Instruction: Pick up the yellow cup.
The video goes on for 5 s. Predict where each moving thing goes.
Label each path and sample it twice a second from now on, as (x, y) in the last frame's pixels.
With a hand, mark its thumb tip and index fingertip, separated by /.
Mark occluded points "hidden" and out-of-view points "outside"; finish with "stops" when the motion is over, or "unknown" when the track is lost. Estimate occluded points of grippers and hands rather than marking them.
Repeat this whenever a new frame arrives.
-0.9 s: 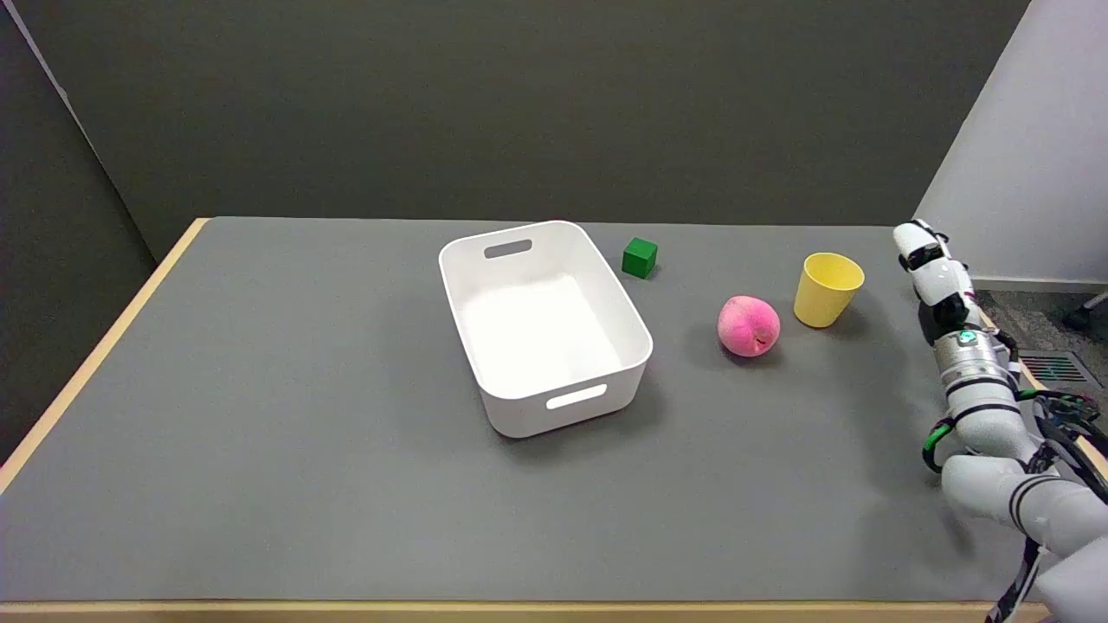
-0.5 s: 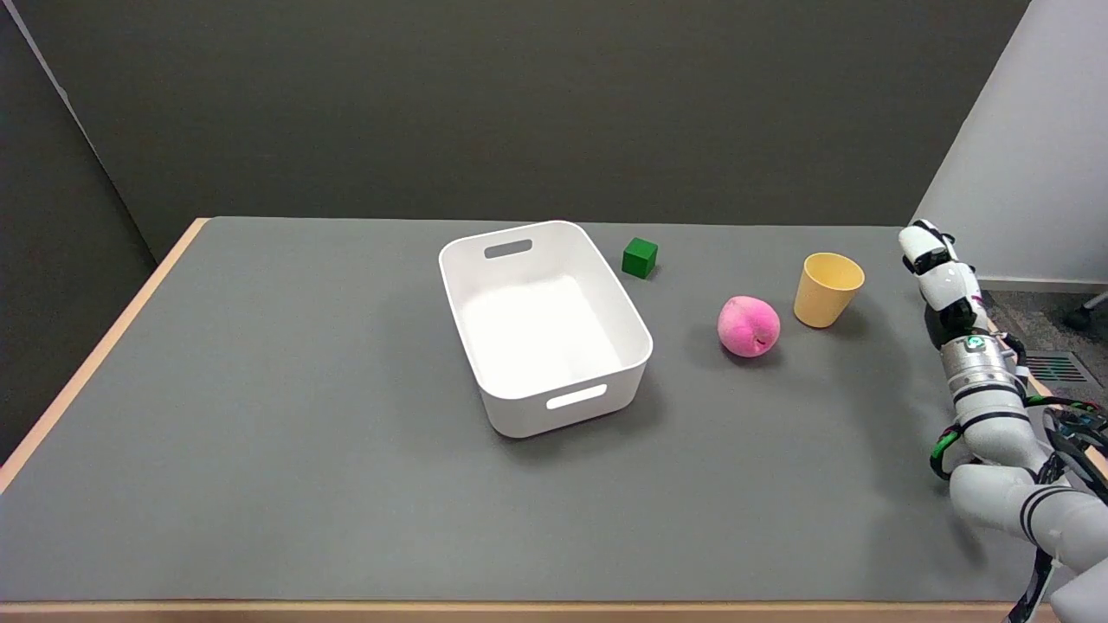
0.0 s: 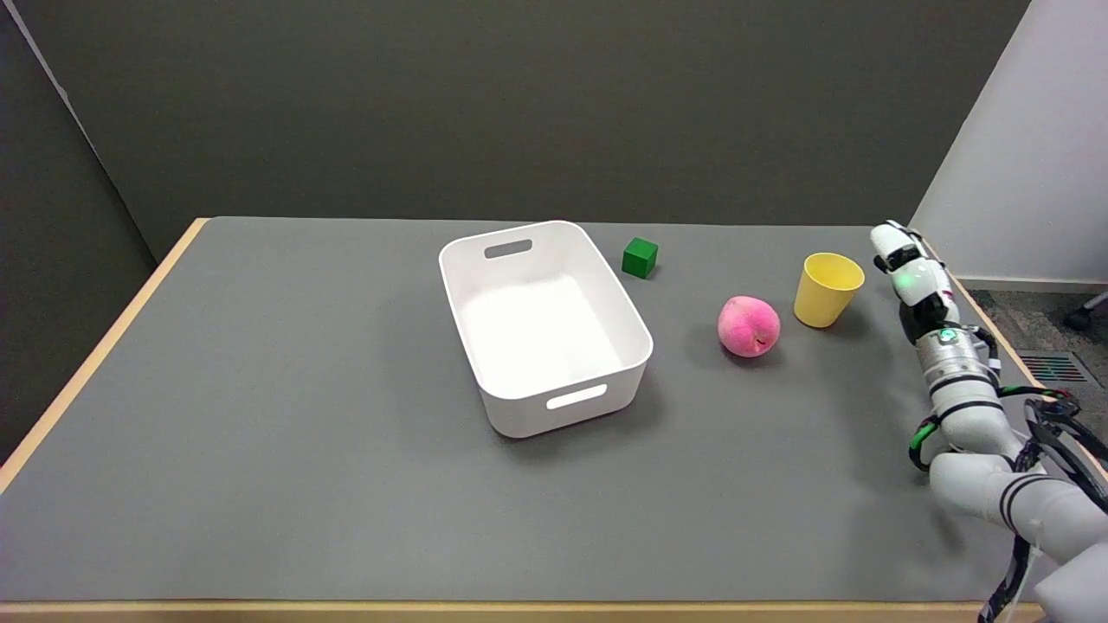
five-fingered robot hand: (876, 232)/(892, 222) (845, 230)/(860, 223) (838, 237)/(854, 230) (832, 243)/(847, 236) (816, 259)/(843, 239) (802, 272)/(841, 239) (804, 271)/(843, 240) (807, 269)/(843, 242) (800, 275)/(839, 245) (791, 291)/(835, 247) (789, 296)/(823, 250)

